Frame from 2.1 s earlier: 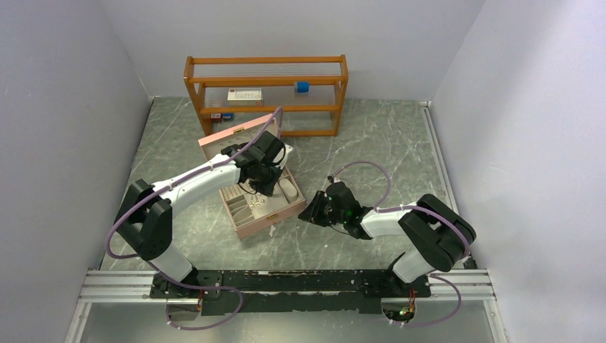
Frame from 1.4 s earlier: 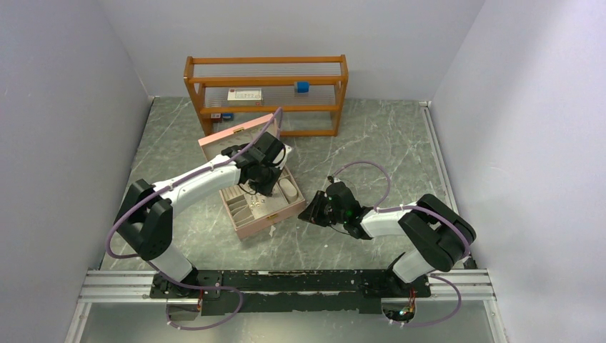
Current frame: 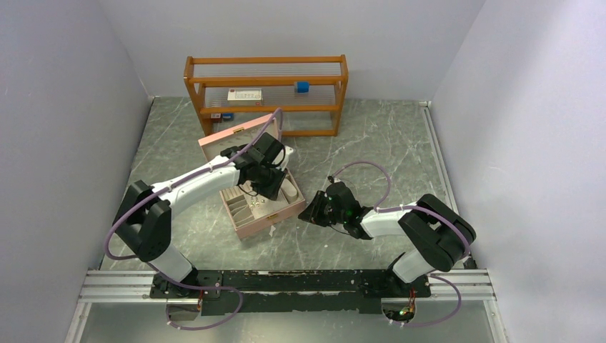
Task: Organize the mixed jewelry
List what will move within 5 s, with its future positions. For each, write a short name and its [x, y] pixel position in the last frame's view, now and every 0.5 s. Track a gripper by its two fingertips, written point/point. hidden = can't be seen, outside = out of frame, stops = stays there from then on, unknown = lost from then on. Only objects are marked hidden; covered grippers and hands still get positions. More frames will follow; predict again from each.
robot's left gripper: [271, 196]/[277, 199] [269, 191]/[280, 197] [273, 196]/[279, 199] [274, 197]/[279, 199] [278, 180]/[286, 184] [258, 165]/[277, 174] [252, 163]/[271, 171] [249, 162]/[269, 170] [254, 166]/[273, 172] [259, 169]/[277, 175] [259, 169]/[278, 175]
robot's right gripper: [299, 216]/[302, 217] [302, 213]/[305, 214] [305, 214]/[309, 215] [306, 216]/[309, 218] [318, 189]/[323, 191] [348, 193]/[357, 198] [346, 202]/[353, 205] [346, 202]/[346, 202] [350, 197]/[350, 197] [340, 202]/[350, 207] [342, 208]/[345, 209]

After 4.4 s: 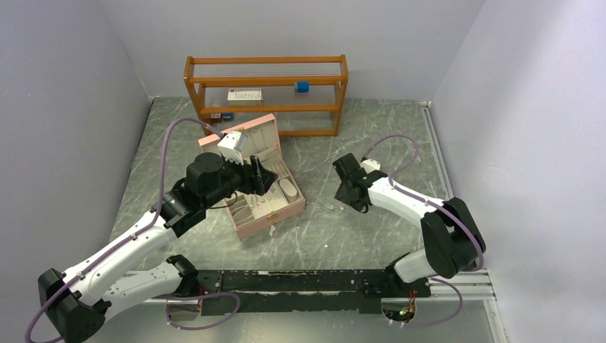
thin silver necklace: [337, 207] [334, 210] [334, 210] [334, 210] [334, 210] [334, 209] [327, 175] [315, 169] [308, 166] [303, 161] [305, 166]
robot's left gripper: [258, 169]/[277, 174] [259, 169]/[278, 175] [259, 169]/[278, 175] [259, 169]/[277, 175] [259, 169]/[277, 175] [263, 173]/[282, 178] [279, 172]/[299, 172] [300, 169]/[313, 169] [305, 166]/[305, 166] [299, 160]/[300, 160] [299, 167]/[300, 167]
robot's right gripper: [341, 198]/[352, 204] [342, 207]/[345, 209] [341, 207]/[351, 212] [338, 211]/[345, 215] [341, 211]/[344, 212] [344, 205]/[346, 207] [342, 185]/[345, 187] [328, 181]/[330, 182] [321, 178]/[325, 180] [320, 169]/[331, 172] [318, 161]/[326, 160]

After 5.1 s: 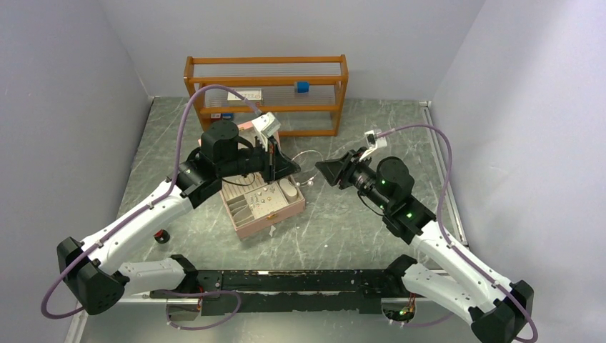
thin silver necklace: [305, 168] [302, 168] [296, 164] [265, 168] [244, 159] [243, 158] stops
robot's left gripper: [300, 168]/[300, 168] [296, 166]/[299, 170] [249, 139]/[271, 148] [187, 135]/[214, 132] [191, 139]/[217, 135] [191, 139]/[217, 135] [193, 139]/[219, 135] [194, 139]/[220, 136] [195, 139]/[221, 136] [195, 141]/[221, 137] [201, 143]/[226, 140]
robot's right gripper: [317, 163]/[324, 161] [316, 164]/[316, 164] [308, 164]/[308, 164] [268, 161]/[268, 161] [245, 154]/[245, 154] [244, 152]/[244, 152] [246, 154]/[246, 153] [246, 151]/[246, 151] [245, 151]/[245, 151] [244, 150]/[250, 150] [244, 152]/[253, 151]

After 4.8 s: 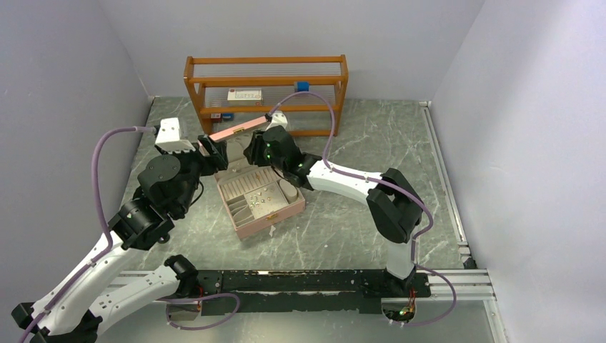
robot's left gripper: [199, 142]/[224, 139] [202, 143]/[228, 140] [202, 143]/[228, 141] [203, 143]/[228, 141] [203, 143]/[229, 141] [203, 143]/[229, 141] [203, 144]/[229, 141] [208, 147]/[233, 145] [212, 149]/[237, 148] [212, 150]/[237, 150] [216, 154]/[241, 154]
robot's right gripper: [245, 152]/[253, 152] [239, 148]/[248, 148] [243, 150]/[244, 150] [246, 150]/[246, 150] [247, 149]/[247, 149] [246, 150]/[247, 150] [243, 154]/[253, 154] [255, 158]/[263, 162] [254, 156]/[263, 162] [249, 155]/[257, 162] [250, 159]/[254, 162]

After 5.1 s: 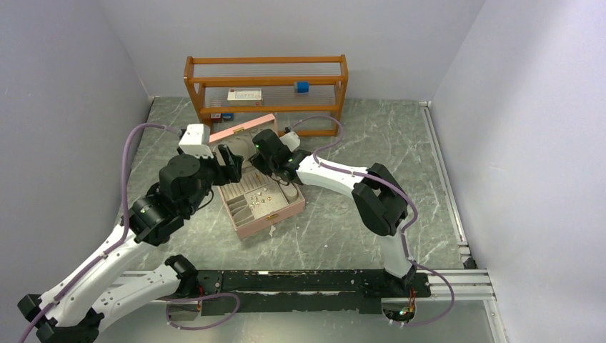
robot's left gripper: [217, 156]/[241, 156] [231, 167]/[253, 167] [235, 167]/[252, 166] [228, 161]/[242, 158] [233, 156]/[244, 154] [232, 155]/[242, 153] [233, 155]/[243, 152] [234, 154]/[244, 151] [236, 154]/[249, 151] [212, 142]/[236, 137] [197, 133]/[220, 125]
robot's right gripper: [251, 160]/[253, 163] [251, 167]/[253, 168] [252, 168]/[253, 169] [250, 167]/[251, 167] [248, 166]/[249, 167] [247, 168]/[248, 168] [246, 166]/[249, 168] [256, 167]/[258, 168] [266, 155]/[272, 157] [266, 113]/[282, 116] [264, 118]/[275, 119]

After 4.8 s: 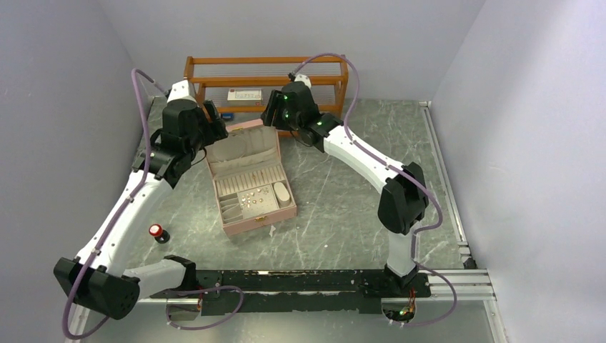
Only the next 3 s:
pink jewelry box: [249, 178] [250, 183] [254, 195] stops
robot's left gripper: [199, 130]/[223, 123] [198, 136]/[219, 130] [201, 159]/[222, 154] [211, 192]/[230, 185] [218, 210]/[224, 207] stops
robot's right gripper: [263, 116]/[277, 119] [270, 128]/[278, 129] [284, 170]/[290, 170] [288, 194]/[297, 194] [287, 197]/[294, 197] stops

